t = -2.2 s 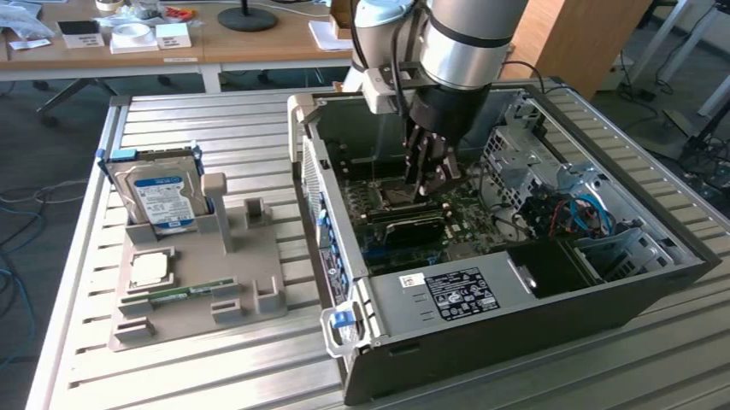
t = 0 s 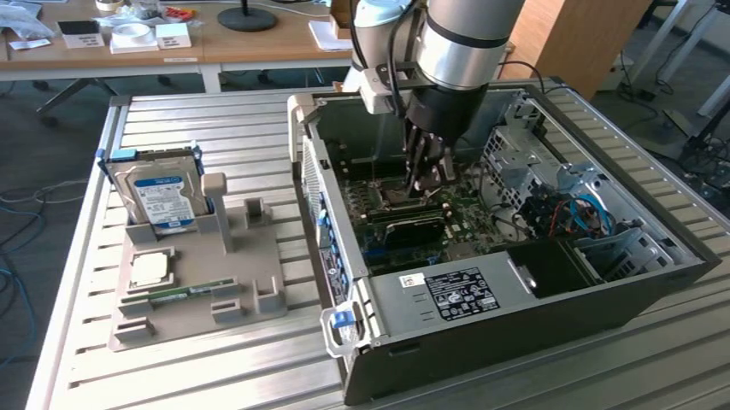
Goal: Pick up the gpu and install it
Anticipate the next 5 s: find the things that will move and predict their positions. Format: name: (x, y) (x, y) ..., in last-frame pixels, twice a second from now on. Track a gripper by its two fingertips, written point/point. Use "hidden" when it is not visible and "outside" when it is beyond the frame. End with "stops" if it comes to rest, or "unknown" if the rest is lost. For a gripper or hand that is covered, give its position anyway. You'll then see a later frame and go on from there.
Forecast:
gripper: (411, 185)/(417, 200) (414, 192)/(414, 193) (414, 192)/(414, 193) (413, 195)/(413, 195) (412, 198)/(413, 199) (412, 199)/(412, 200) (412, 202)/(412, 203) (411, 204)/(412, 204) stops

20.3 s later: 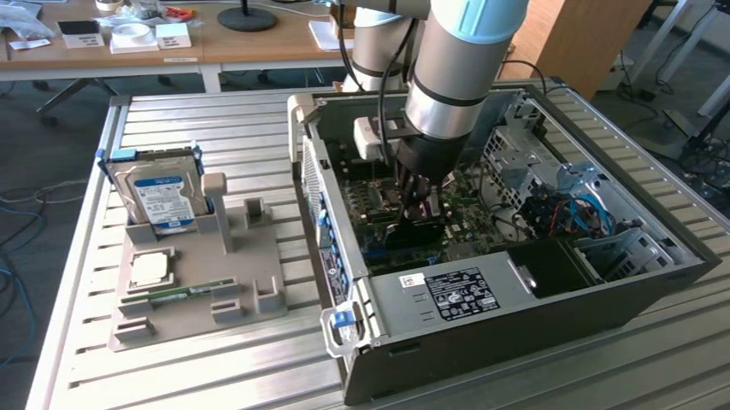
gripper: (406, 221)/(406, 221) (406, 221)/(406, 221) (406, 221)/(406, 221) (406, 220)/(406, 220) (407, 217)/(407, 217) (408, 213)/(408, 213) (409, 208)/(409, 208) (411, 201)/(411, 201) (413, 192)/(413, 192) (415, 184)/(415, 185) (416, 183)/(416, 183)

